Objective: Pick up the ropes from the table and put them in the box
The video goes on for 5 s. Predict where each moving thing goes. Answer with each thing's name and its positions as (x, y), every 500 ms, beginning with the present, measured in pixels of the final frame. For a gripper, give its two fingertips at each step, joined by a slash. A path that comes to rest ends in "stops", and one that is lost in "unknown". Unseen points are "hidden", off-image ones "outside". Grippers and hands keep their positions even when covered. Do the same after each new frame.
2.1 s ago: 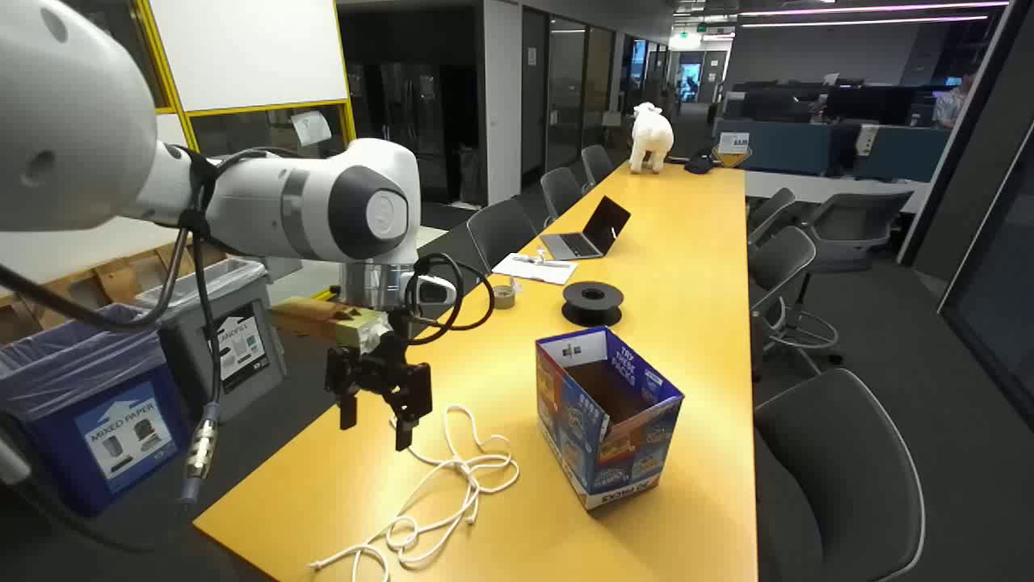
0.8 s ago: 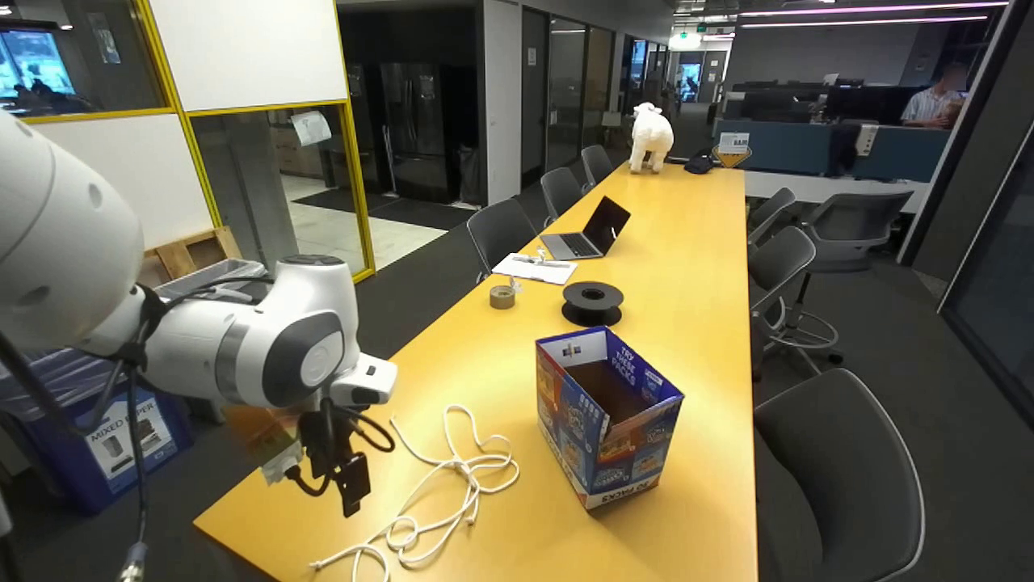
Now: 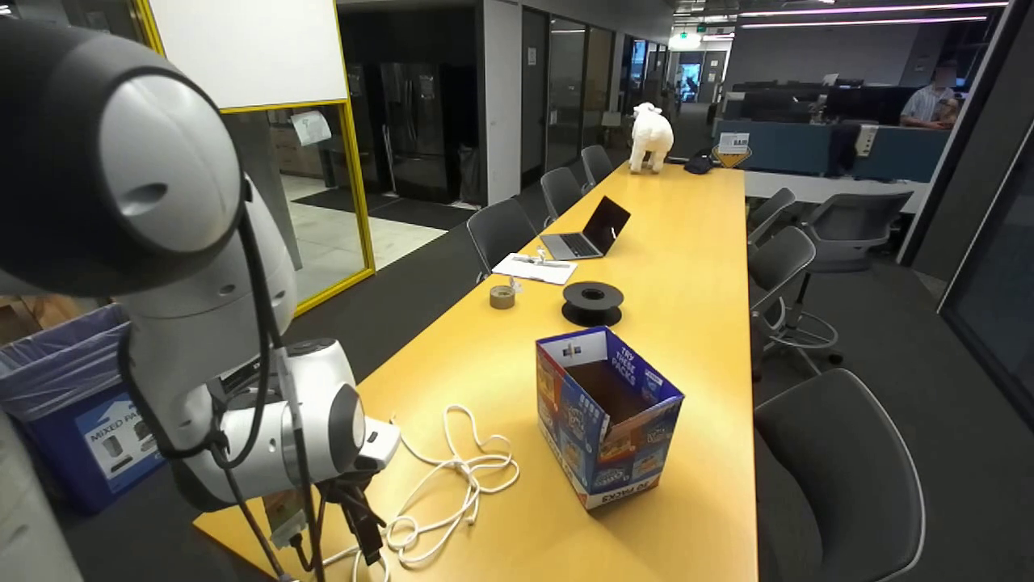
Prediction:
white rope: (407, 530) (407, 530) (407, 530) (407, 530) (407, 530) (407, 530) (407, 530) (407, 528) (421, 505) (454, 466) (497, 403)
gripper: (372, 556)/(353, 519) (401, 547)/(381, 511) (406, 549)/(388, 512) (413, 539)/(394, 503) (413, 536)/(394, 500) (412, 536)/(395, 501) (408, 527)/(400, 511) (406, 518)/(404, 516) (419, 489)/(418, 486) (463, 423)/(462, 421) (516, 343)/(514, 340)

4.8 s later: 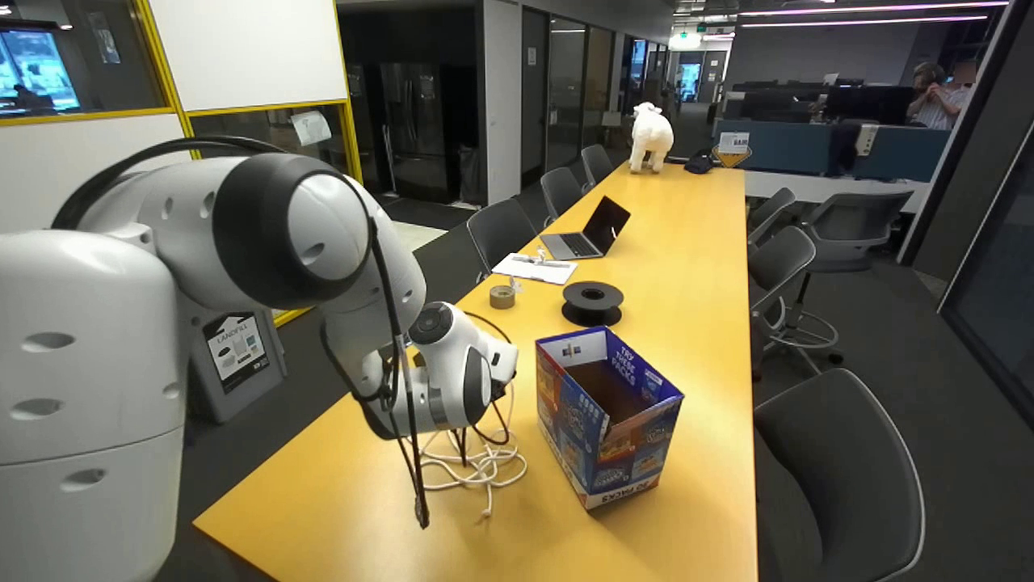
white rope: (477, 436) (527, 353) (538, 288) (550, 248) (577, 214) (603, 185) (591, 169) (603, 187) (613, 207) (623, 227) (622, 250)
white rope: (475, 454) (483, 438) stops
gripper: (496, 382)/(494, 379) (535, 285)/(533, 282) (549, 207)/(547, 205) (557, 152)/(556, 151) (596, 111)/(595, 110) (623, 53)/(622, 51) (607, 18)/(607, 17) outside (650, 16)/(650, 16) (662, 43)/(662, 42) (636, 110)/(636, 109)

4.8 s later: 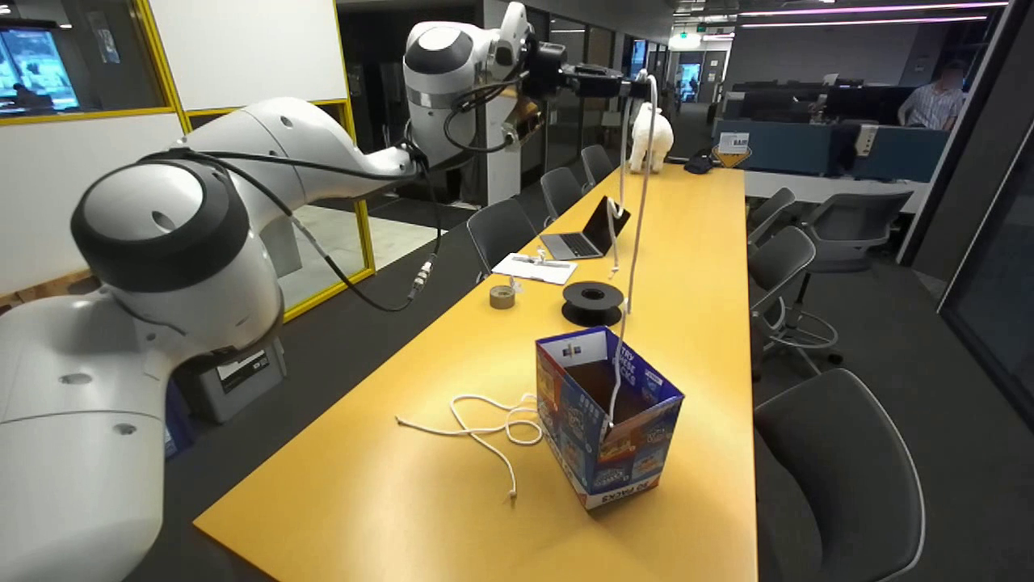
white rope: (628, 239) (612, 266) (595, 292) (585, 322) (584, 353) (593, 371) (591, 385) hidden hidden hidden hidden
gripper: (647, 87)/(647, 87) (628, 146)/(628, 145) (622, 202)/(621, 201) (604, 248)/(604, 247) (595, 304)/(595, 303) (613, 326)/(613, 324) (599, 350)/(599, 348) (591, 388)/(591, 386) (595, 380)/(595, 376) (584, 372)/(583, 350) (535, 330)/(525, 297)

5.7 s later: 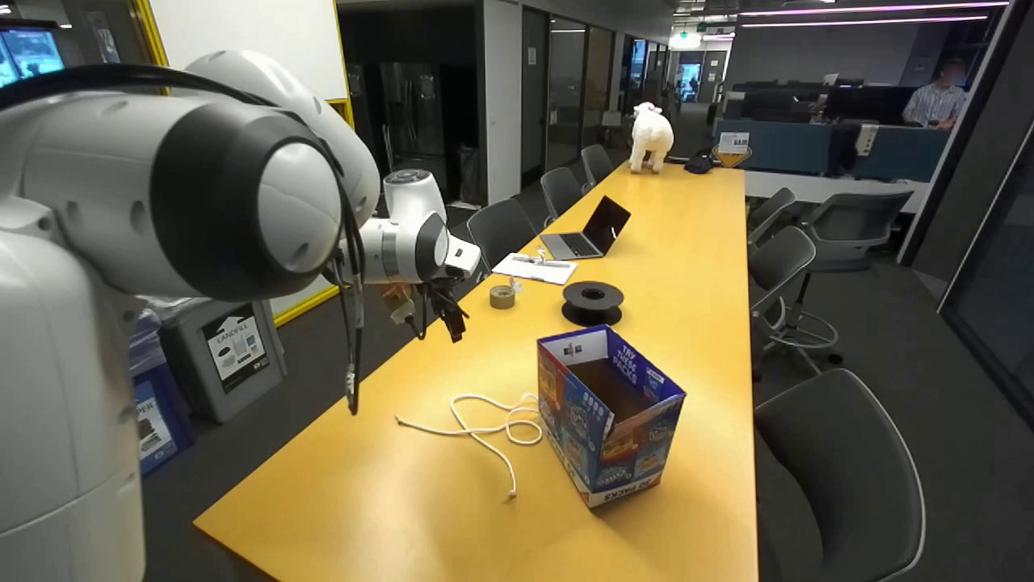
gripper: (457, 339)/(440, 313) (473, 379)/(453, 359) (493, 406)/(473, 387) (503, 419)/(486, 397) (508, 422)/(493, 398) (516, 420)/(500, 396) (519, 424)/(505, 400) (519, 425)/(505, 400) (519, 425)/(505, 400) (518, 427)/(505, 403) (517, 421)/(511, 411)

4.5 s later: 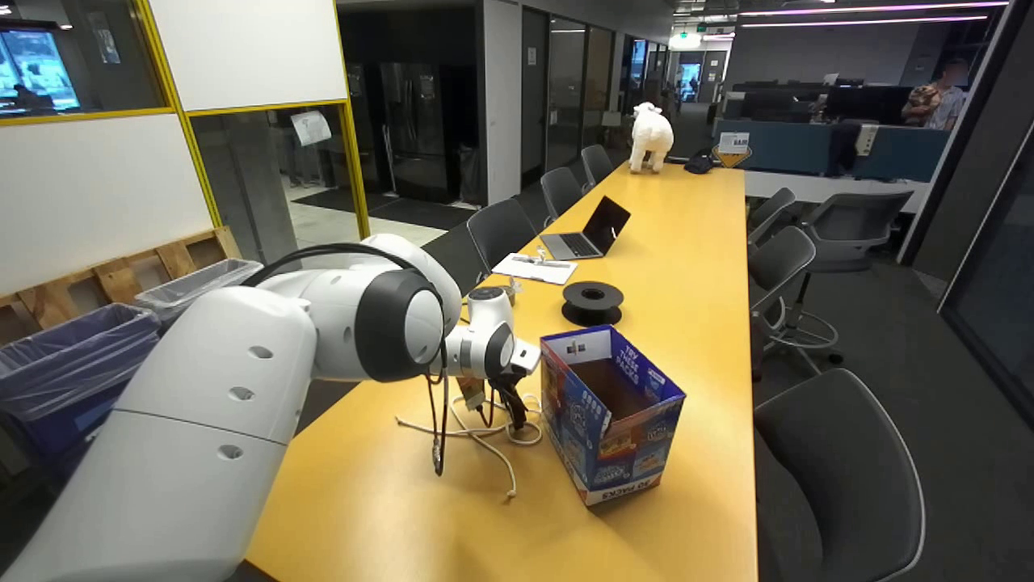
white rope: (483, 430) (483, 429) (483, 427) (485, 413) (490, 385) (518, 327) (585, 257) (599, 232) (587, 210) (594, 193) (605, 177)
gripper: (519, 427)/(505, 403) (517, 421)/(510, 410) (513, 416)/(512, 415) (510, 391)/(510, 389) (515, 334)/(514, 332) (537, 266)/(536, 264) (598, 209)/(596, 206) (606, 191)/(604, 189) (590, 169)/(588, 166) (594, 133)/(593, 131) (612, 102)/(612, 99)

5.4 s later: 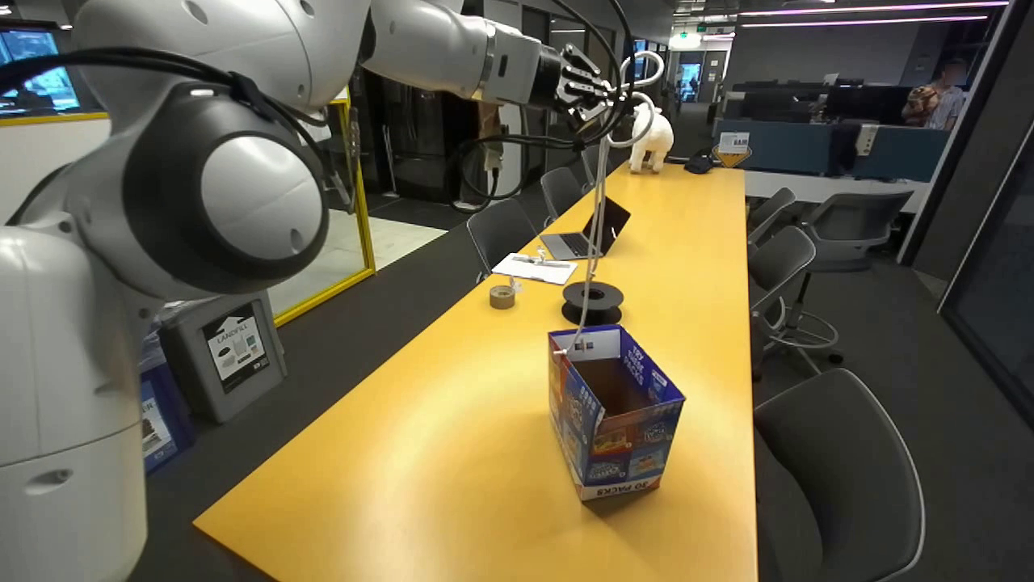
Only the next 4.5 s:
white rope: (614, 165) (624, 159) (633, 156) (637, 158) (641, 171) (645, 204) (629, 235) (612, 260) (602, 283) (602, 284)
gripper: (625, 102)/(624, 99) (637, 97)/(637, 94) (639, 95)/(639, 92) (652, 92)/(652, 89) (652, 109)/(651, 106) (661, 139)/(661, 136) (642, 168)/(642, 166) (622, 194)/(622, 192) (609, 220)/(609, 217) (608, 223)/(608, 220)

